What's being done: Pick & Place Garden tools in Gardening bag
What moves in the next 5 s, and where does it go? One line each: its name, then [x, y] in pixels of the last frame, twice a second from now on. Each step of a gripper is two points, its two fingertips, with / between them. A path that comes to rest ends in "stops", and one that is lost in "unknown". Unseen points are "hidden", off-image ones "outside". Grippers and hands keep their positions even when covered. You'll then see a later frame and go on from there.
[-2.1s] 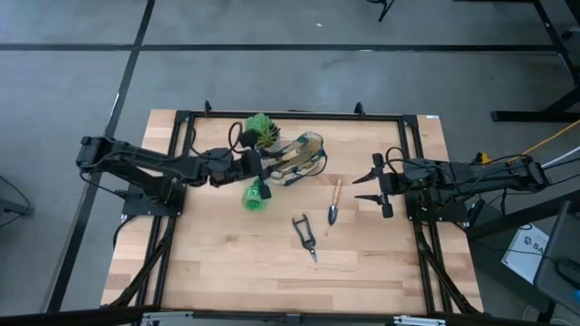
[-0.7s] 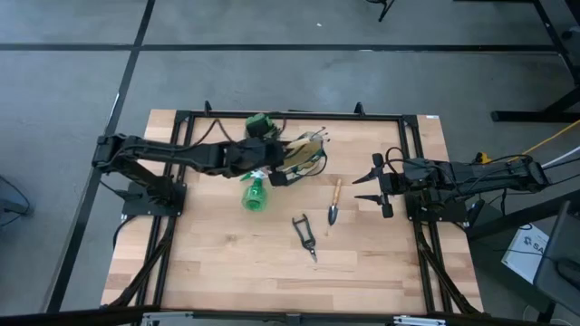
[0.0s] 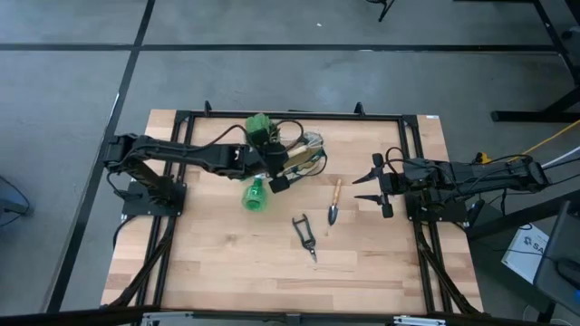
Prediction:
robot's left gripper: [285, 154]/[287, 157] [285, 157]/[286, 160] [283, 158]/[285, 161] [281, 162]/[283, 165] [280, 162]/[282, 166] [279, 161]/[283, 166] [280, 160]/[283, 166] [284, 156]/[286, 162] [273, 161]/[274, 168] [259, 178]/[259, 184] [250, 171]/[251, 174]

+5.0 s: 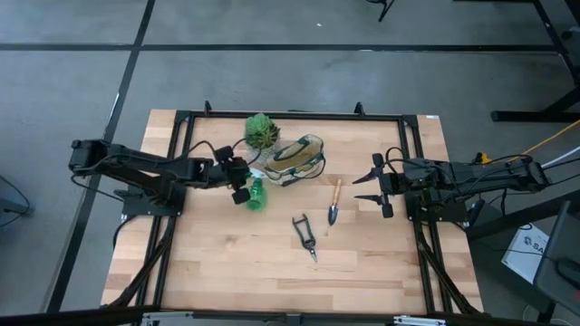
green spray bottle: [255, 193] [262, 228] [262, 238] [262, 244] [261, 246] [260, 247] [266, 247] [270, 248] [265, 248] [258, 244] [264, 235]
robot's left gripper: [250, 171]/[251, 174] [259, 215]/[259, 217] [252, 226]/[252, 226] [242, 230]/[245, 233] [238, 230]/[242, 233] [238, 235]/[243, 238] [245, 235]/[248, 238] [249, 234]/[253, 237] [252, 234]/[255, 237] [258, 227]/[259, 229] [268, 216]/[269, 218]

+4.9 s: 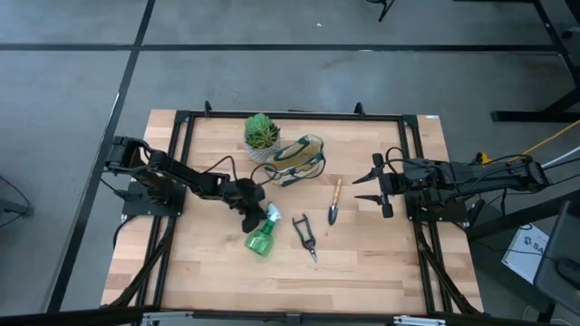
green spray bottle: [263, 235] [269, 235] [273, 228] [279, 207] [284, 187] [290, 168] [294, 159] [305, 143] [307, 135] [304, 138] [301, 145]
robot's left gripper: [267, 217]/[267, 218] [277, 214]/[277, 215] [284, 205]/[283, 207] [285, 182]/[285, 184] [290, 157]/[290, 159] [287, 144]/[287, 147] [290, 136]/[291, 138] [306, 117]/[307, 119] [300, 112]/[301, 114] [297, 119]/[298, 121] [295, 127]/[295, 128]

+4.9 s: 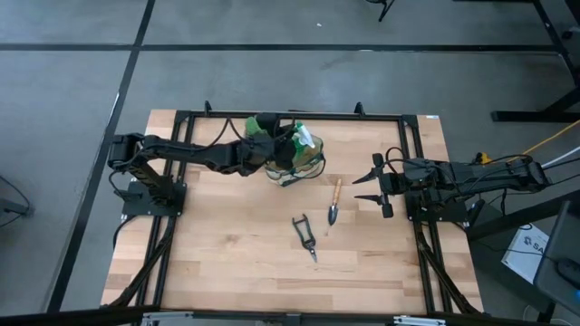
green spray bottle: [300, 143] [303, 152] [297, 157] [291, 159] [290, 160] [289, 162] [287, 163] stops
beige gardening bag with green trim: [295, 160] [295, 161] [294, 163] [290, 166] [287, 167] stops
robot's left gripper: [294, 125]/[295, 127] [300, 133]/[300, 135] [294, 140]/[294, 142] [287, 143]/[287, 145] [285, 149]/[285, 151] [282, 142]/[284, 150] [291, 144]/[293, 155] [292, 150]/[294, 160] [288, 163]/[290, 173] [292, 163]/[292, 172] [294, 166]/[294, 177]

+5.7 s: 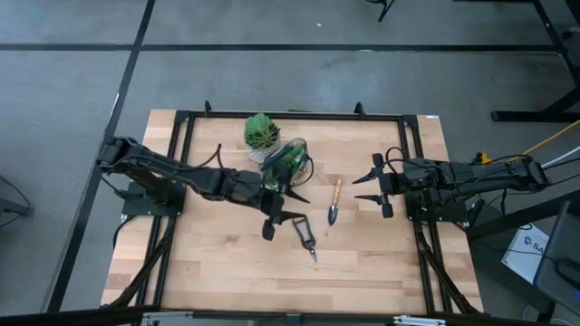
green-handled pruning shears: [305, 236] [305, 236] [305, 236] [305, 236] [305, 236] [305, 236] [303, 233] [306, 224] [315, 198] stops
robot's left gripper: [309, 202]/[306, 214] [304, 194]/[302, 205] [308, 203]/[305, 214] [308, 225]/[304, 235] [306, 230]/[301, 239] [302, 231]/[298, 239] [300, 237]/[299, 238] [303, 227]/[303, 228] [312, 201]/[312, 202] [315, 201]/[315, 203] [317, 204]/[317, 205]

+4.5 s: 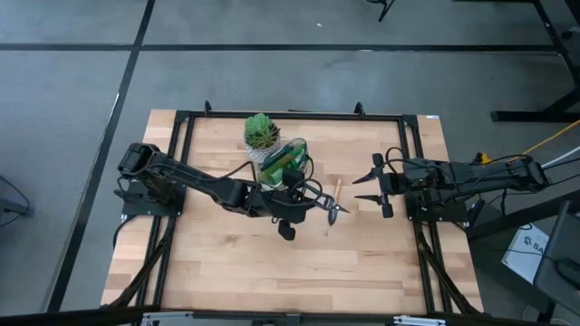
green-handled pruning shears: [318, 199] [317, 203] [316, 206] [315, 211] [315, 210] [309, 204] [299, 184] [297, 176] [297, 175] [295, 172] [288, 162]
robot's left gripper: [315, 201]/[315, 203] [317, 204]/[317, 205] [312, 207]/[312, 209] [311, 211]/[311, 213] [312, 216]/[312, 218] [304, 207]/[304, 209] [295, 185]/[295, 187] [295, 181]/[295, 183] [293, 181]/[294, 183] [293, 177]/[293, 179] [283, 161]/[284, 162]

